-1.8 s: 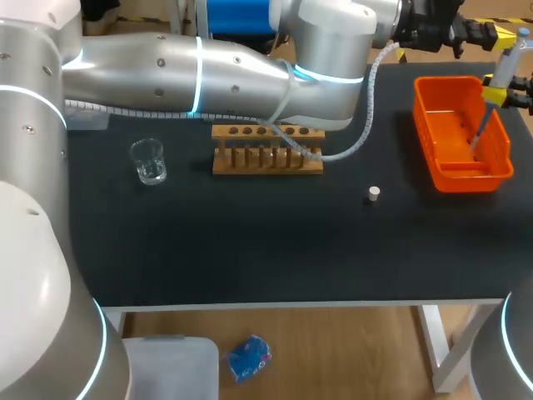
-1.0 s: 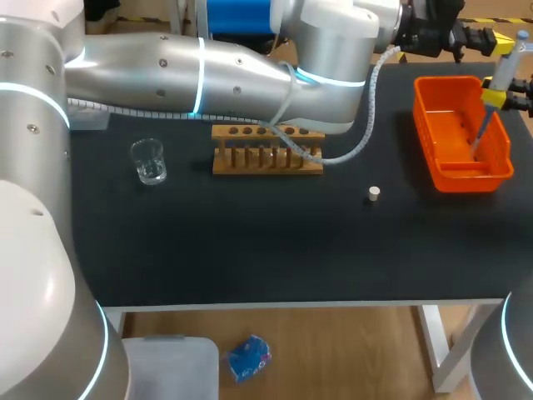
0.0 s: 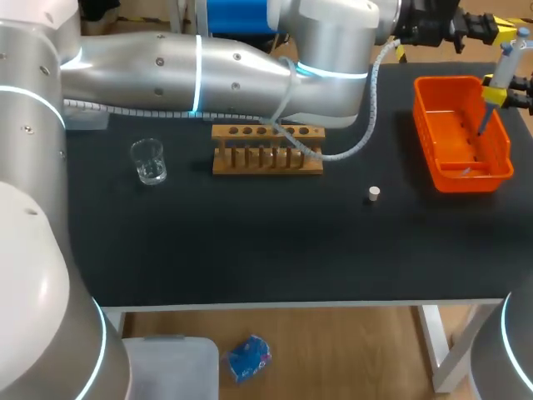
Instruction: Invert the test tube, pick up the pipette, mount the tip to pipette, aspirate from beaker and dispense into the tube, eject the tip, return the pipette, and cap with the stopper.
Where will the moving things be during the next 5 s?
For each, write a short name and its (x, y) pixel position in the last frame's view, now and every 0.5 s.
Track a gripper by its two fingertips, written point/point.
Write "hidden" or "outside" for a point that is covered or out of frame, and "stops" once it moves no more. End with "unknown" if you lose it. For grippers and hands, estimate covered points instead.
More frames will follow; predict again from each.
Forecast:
grey and blue pipette: (501, 78) (501, 78) (501, 78) (501, 78) (501, 78) (496, 83) (469, 98) (422, 119) (404, 129) (371, 139) (348, 143)
robot's left gripper: (516, 29)/(516, 30) (485, 26)/(493, 49) (438, 52)/(449, 83) (430, 54)/(442, 86) (382, 74)/(393, 107) (367, 78)/(380, 111) (341, 94)/(353, 128) (331, 100)/(342, 135) (325, 115)/(336, 149) (323, 123)/(336, 158) (324, 124)/(337, 160)
robot's right gripper: (481, 89)/(480, 81) (481, 89)/(480, 81) (481, 89)/(480, 81) (481, 89)/(480, 81) (481, 89)/(480, 81) (478, 93)/(477, 85) (446, 115)/(444, 106) (392, 138)/(391, 130) (388, 142)/(386, 133) (350, 157)/(348, 148) (329, 162)/(325, 153)

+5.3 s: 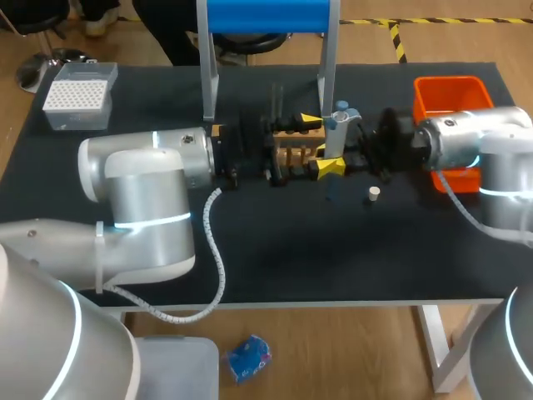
grey and blue pipette: (336, 145) (326, 143) (321, 143) (320, 145) (320, 147) (321, 149) (321, 150) (310, 138) (294, 130) (259, 116) (219, 93)
robot's left gripper: (323, 125)/(336, 160) (323, 124)/(336, 160) (323, 124)/(336, 160) (323, 124)/(335, 160) (326, 134)/(331, 147) (328, 137)/(331, 146) (327, 137)/(331, 147) (321, 123)/(325, 133) (296, 115)/(301, 125) (261, 99)/(268, 108) (223, 80)/(231, 88)
robot's right gripper: (318, 165)/(314, 155) (308, 163)/(303, 154) (304, 161)/(300, 151) (302, 162)/(299, 152) (301, 165)/(298, 155) (306, 170)/(300, 148) (345, 162)/(339, 128) (369, 141)/(366, 106) stops

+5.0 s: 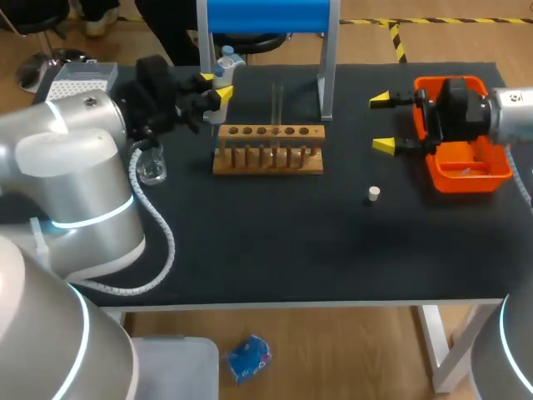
grey and blue pipette: (219, 93) (205, 73) (208, 60) (211, 47) (214, 33) (214, 33) (214, 33) (219, 25) (223, 19) stops
robot's left gripper: (223, 80)/(231, 88) (206, 56)/(214, 64) (206, 19)/(214, 26) (217, 15)/(226, 21) (218, 15)/(226, 21) (218, 15)/(226, 21) (218, 15)/(226, 21) (216, 6)/(225, 12) outside outside outside
robot's right gripper: (369, 142)/(366, 106) (360, 127)/(360, 93) (318, 87)/(326, 56) (307, 84)/(315, 54) (297, 66)/(306, 38) (281, 48)/(290, 22) (287, 51)/(296, 25) stops

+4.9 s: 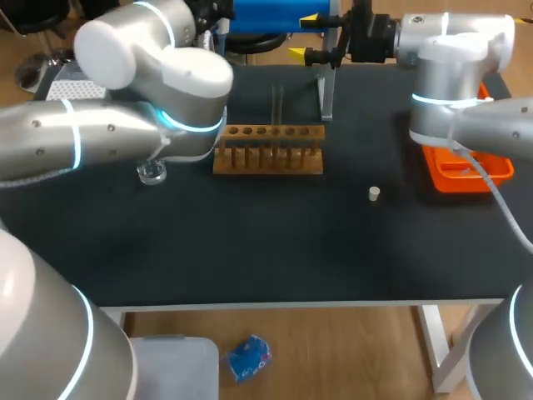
grey and blue pipette: (223, 18) (223, 20) hidden hidden hidden hidden hidden hidden (225, 38) stops
robot's left gripper: outside outside outside/(236, 0) (223, 8)/(233, 8) (222, 14)/(232, 14) (222, 17)/(232, 17) (210, 16)/(243, 16) (216, 1)/(254, 8) (205, 3)/(239, 15) (196, 2)/(226, 18) (196, 5)/(219, 23)
robot's right gripper: (287, 51)/(296, 25) (287, 51)/(296, 25) (287, 51)/(296, 25) (287, 51)/(296, 25) (287, 51)/(296, 25) (287, 51)/(296, 25) (287, 51)/(296, 25) (287, 51)/(296, 25) (287, 51)/(296, 25) (296, 78)/(303, 50) (327, 102)/(332, 72)

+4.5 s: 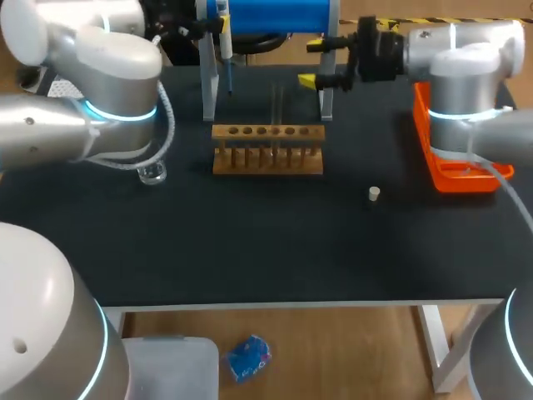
robot's left gripper: (196, 2)/(226, 18) (196, 5)/(219, 23) (197, 8)/(218, 29) (199, 14)/(213, 37) (200, 30)/(210, 54) (205, 40)/(212, 66) (215, 57)/(225, 81) (222, 69)/(237, 93) (225, 75)/(242, 98) stops
robot's right gripper: (296, 78)/(303, 50) (327, 102)/(332, 72) (341, 117)/(345, 87) (380, 163)/(382, 132) (391, 184)/(393, 153) (394, 196)/(397, 165) (396, 204)/(398, 172) (398, 208)/(400, 176) (399, 209)/(402, 177) (399, 209)/(402, 177) (392, 202)/(397, 171)

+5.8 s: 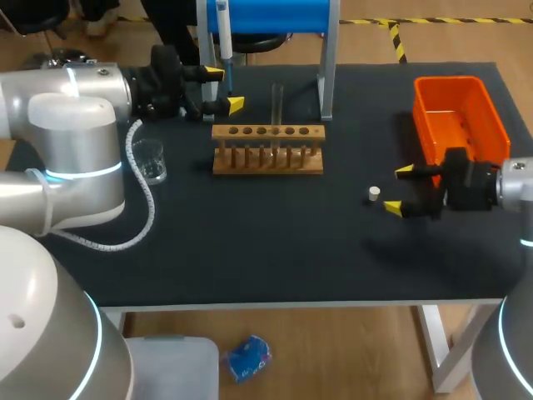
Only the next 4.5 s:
small white stopper: (374, 193) (374, 193) (374, 193) (374, 193) (374, 193) (372, 189) (367, 162) (361, 130) (351, 113) (336, 92)
robot's right gripper: (383, 205)/(392, 177) (374, 206)/(385, 180) (366, 204)/(378, 179) (364, 199)/(371, 183) (364, 196)/(369, 186) (365, 191)/(367, 186) (360, 163)/(362, 158) (354, 127)/(356, 122) (352, 125)/(354, 119) (314, 78)/(315, 72)

